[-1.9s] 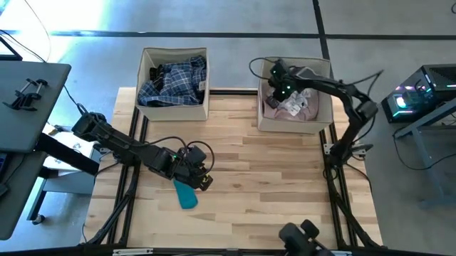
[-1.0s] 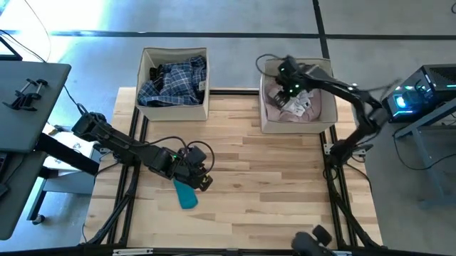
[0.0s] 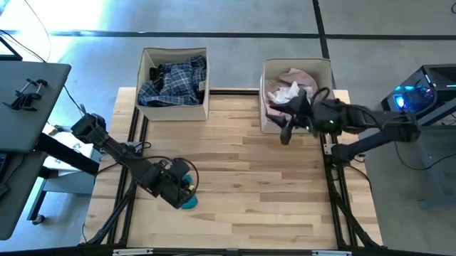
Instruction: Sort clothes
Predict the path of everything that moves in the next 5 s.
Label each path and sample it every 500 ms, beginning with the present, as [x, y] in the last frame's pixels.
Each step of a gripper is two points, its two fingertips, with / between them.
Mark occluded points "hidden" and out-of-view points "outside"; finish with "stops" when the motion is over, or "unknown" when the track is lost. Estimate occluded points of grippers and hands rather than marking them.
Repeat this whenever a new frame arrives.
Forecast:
teal sock: [185, 191] [187, 191] [189, 191] [196, 191] [209, 190] [222, 185] [233, 180] [239, 181] [263, 150] [282, 122] [288, 113]
robot's left gripper: [183, 176]/[188, 181] [176, 181]/[181, 185] [182, 186]/[185, 188] [192, 187]/[192, 187] [204, 189]/[204, 189] [223, 184]/[223, 184] [234, 176]/[234, 176] [237, 170]/[237, 170] [217, 172]/[219, 174] [212, 177]/[215, 179] [210, 180]/[213, 182]
robot's right gripper: [266, 114]/[270, 107] [255, 145]/[256, 137] [255, 154]/[255, 146] [249, 163]/[249, 155] [242, 174]/[241, 166] [238, 182]/[237, 175] [237, 179]/[235, 171] [236, 176]/[236, 176] [259, 163]/[259, 162] [304, 86]/[304, 86] [295, 93]/[295, 93]

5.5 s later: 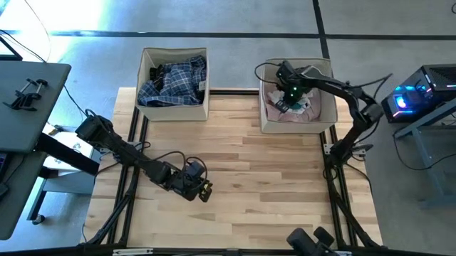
teal sock: [295, 104] [292, 110] [290, 117] [289, 119] [289, 119] [289, 119] [289, 111] stops
beige fabric bin: [299, 96] [297, 103] [296, 110] [296, 114] [295, 116] [295, 118] [295, 110] stops
white garment: [291, 99] [289, 106] [287, 114] [286, 117] [286, 119] [285, 120] [285, 113] stops
robot's left gripper: [210, 182]/[212, 185] [210, 182]/[212, 185] [211, 183]/[214, 186] [213, 186]/[215, 189] [214, 187]/[216, 189] [223, 190]/[224, 193] [230, 198]/[230, 199] [191, 147]/[191, 148] [174, 114]/[175, 116] [164, 104]/[167, 114] [167, 115]/[167, 117]
robot's right gripper: [288, 104]/[289, 104] [292, 102]/[297, 98] [293, 129]/[298, 125] [289, 137]/[293, 133] [285, 159]/[285, 152] [292, 159]/[294, 152] [288, 150]/[290, 144] [248, 142]/[250, 136] [221, 167]/[223, 161] [215, 168]/[217, 162] [215, 168]/[218, 163]

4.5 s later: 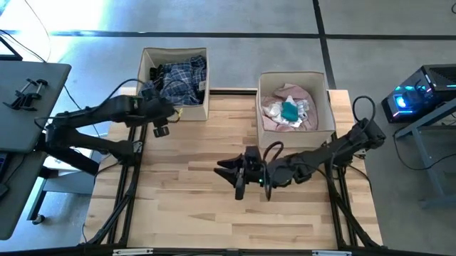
beige fabric bin: [173, 84] [173, 86] [171, 102] [170, 112] stops
robot's left gripper: [164, 104]/[167, 114] [167, 115]/[167, 117] [162, 135]/[162, 135] [162, 143]/[162, 143] [162, 135]/[162, 135] [159, 125]/[160, 128] [156, 117]/[158, 121] [159, 102]/[159, 107] [163, 90]/[164, 93] [162, 86]/[164, 88] [169, 93]/[171, 95]
robot's right gripper: [215, 168]/[217, 162] [215, 168]/[218, 163] [215, 167]/[218, 161] [214, 161]/[217, 156] [214, 157]/[217, 152] [216, 159]/[218, 154] [263, 163]/[263, 157] [296, 157]/[294, 152] [312, 150]/[311, 148] [319, 156]/[319, 156] [307, 168]/[307, 168]

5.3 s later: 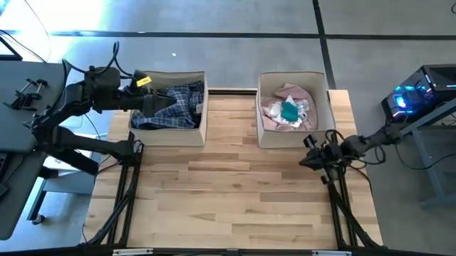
robot's left gripper: [175, 98]/[177, 100] [176, 95]/[176, 98] [162, 95]/[162, 100] [153, 115]/[153, 115] [178, 151]/[178, 151] [196, 154]/[196, 154] [186, 147]/[186, 147] [179, 149]/[179, 149] stops
robot's right gripper: [299, 164]/[299, 164] [289, 159]/[289, 159] [286, 149]/[286, 149] stops

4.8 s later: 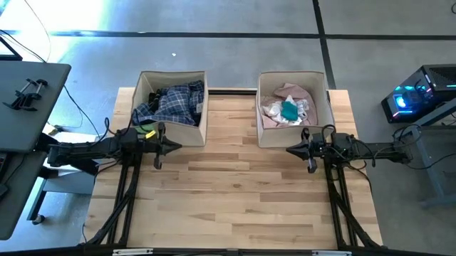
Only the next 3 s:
robot's left gripper: [182, 146]/[182, 146] [178, 154]/[178, 154] [178, 154]/[178, 154] [178, 143]/[178, 143] stops

